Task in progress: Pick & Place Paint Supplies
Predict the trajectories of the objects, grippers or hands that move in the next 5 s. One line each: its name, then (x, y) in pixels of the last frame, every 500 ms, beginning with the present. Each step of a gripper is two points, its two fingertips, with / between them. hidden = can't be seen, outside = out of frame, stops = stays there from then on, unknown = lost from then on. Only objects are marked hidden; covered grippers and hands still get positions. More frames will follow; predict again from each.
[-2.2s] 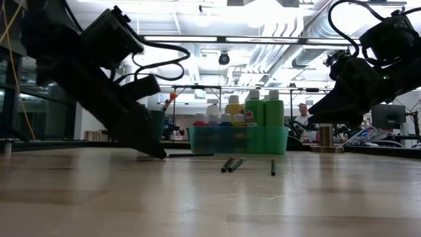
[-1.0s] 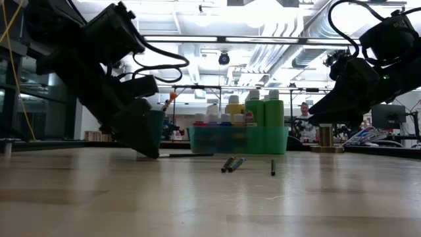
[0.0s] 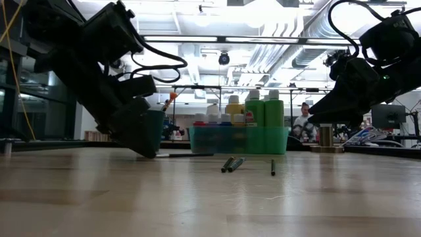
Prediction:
black paintbrush with long silver ferrule: (182, 155) (179, 155) (163, 155) (152, 136) (130, 102) (115, 140) (109, 155) (109, 155) (109, 155) (109, 155) (111, 146)
robot's left gripper: (122, 180)/(124, 183) (123, 182)/(123, 182) (119, 163)/(119, 163) (120, 118)/(120, 118) (137, 79)/(137, 79) (136, 78)/(136, 78) (153, 120)/(155, 121) (147, 149)/(150, 151) (143, 155)/(147, 157) (143, 161)/(145, 162) (143, 162)/(143, 162)

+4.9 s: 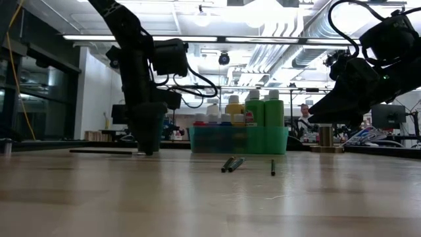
black paintbrush with long silver ferrule: (109, 153) (118, 121) (150, 68) (155, 76) (150, 94) (151, 108) (154, 122) stops
robot's left gripper: (143, 163)/(143, 163) (153, 126)/(153, 126) (175, 42)/(175, 42) (169, 54)/(169, 54) (157, 67)/(157, 67) (157, 75)/(157, 75) (155, 74)/(161, 73) (158, 50)/(164, 49) (151, 43)/(156, 42) (148, 50)/(153, 49) (144, 54)/(149, 53)
robot's right gripper: (308, 114)/(309, 122) (308, 113)/(309, 122) (308, 114)/(309, 122) (308, 114)/(309, 122) (308, 114)/(309, 122) (308, 114)/(309, 122) (308, 114)/(309, 122) (308, 114)/(309, 122) (307, 110)/(307, 119) (304, 108)/(306, 116) (303, 101)/(301, 110)

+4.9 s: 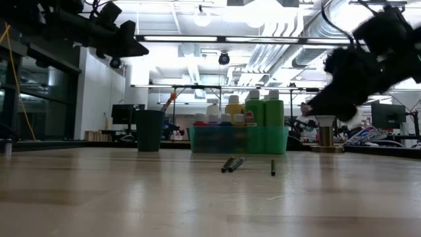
thin black paintbrush: (273, 167) (273, 167) (273, 167) (273, 167) (272, 167) (266, 166) (252, 160) (234, 130) (204, 92) (187, 72) (183, 65)
dark paintbrush with silver ferrule: (236, 165) (236, 165) (236, 165) (236, 165) (236, 165) (236, 165) (234, 164) (223, 162) stops
black paintbrush with orange bristles: (228, 164) (228, 164) (228, 164) (228, 164) (228, 164) (228, 164) (224, 163) (203, 161) stops
robot's left gripper: (144, 53)/(149, 51) (144, 58)/(149, 56) (143, 68)/(148, 66) (142, 74)/(146, 71) (140, 78)/(145, 75) (140, 78)/(144, 76) (139, 80)/(143, 78) (143, 80)/(146, 76) (158, 67)/(159, 59) (189, 62)/(189, 43) (203, 65)/(203, 44)
robot's right gripper: (306, 107)/(306, 116) (291, 108)/(283, 107) (284, 141)/(267, 137) (284, 152)/(266, 147) (282, 165)/(269, 162) (282, 167)/(278, 166) (280, 166)/(280, 166) (262, 122)/(262, 122) (221, 67)/(220, 66) (208, 52)/(208, 52) (205, 47)/(205, 46)

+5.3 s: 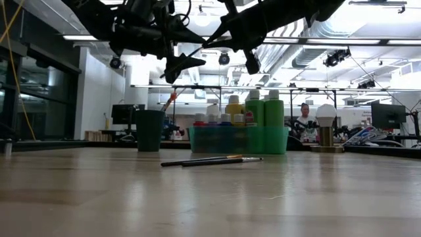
thin black paintbrush: (181, 63) (183, 69) (183, 71) (171, 75) (160, 79) (151, 87) (155, 112) (157, 122) stops
robot's left gripper: (205, 64)/(205, 44) (203, 54)/(203, 52) (203, 53)/(203, 52) (188, 50)/(188, 50) (164, 58)/(164, 58) (156, 66)/(157, 66) (153, 66)/(161, 64) stops
robot's right gripper: (204, 46)/(204, 46) (204, 46)/(204, 46) (203, 46)/(201, 42) (221, 59)/(221, 43) (221, 64)/(225, 50) (221, 63)/(224, 50) (223, 67)/(225, 54) (253, 109)/(245, 106) (273, 141)/(256, 137) (269, 162)/(254, 157) (261, 162)/(253, 159)

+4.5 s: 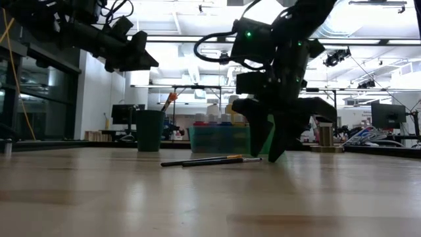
dark paintbrush with silver ferrule: (223, 162) (222, 162) (222, 162) (223, 162) (225, 161) (226, 161) (226, 161) (227, 161) (229, 161) (227, 157) (221, 150)
robot's right gripper: (269, 162)/(254, 157) (261, 162)/(253, 159) (267, 164)/(263, 162) (268, 164)/(267, 164) (266, 154)/(266, 154) (272, 155)/(268, 154) (275, 165)/(260, 159) (280, 170)/(274, 169) (284, 171)/(283, 171) (269, 157)/(269, 157) (248, 134)/(248, 134)

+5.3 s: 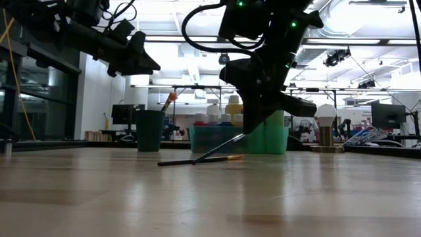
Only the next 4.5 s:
dark paintbrush with silver ferrule: (220, 148) (216, 139) (196, 159) (250, 159) (287, 160) (296, 161) (292, 160) (289, 160) (289, 160) (300, 160)
robot's left gripper: (153, 72)/(160, 68) (159, 71)/(164, 64) (164, 71)/(166, 58) (166, 77)/(168, 65) (167, 72)/(167, 63) stops
robot's right gripper: (247, 133)/(247, 133) (240, 121)/(240, 121) (211, 87)/(211, 87) (214, 94)/(214, 94) (279, 128)/(288, 126) (303, 145)/(324, 139) (282, 148)/(303, 146) (281, 159)/(303, 159) (286, 162)/(298, 162) (286, 163)/(290, 163)

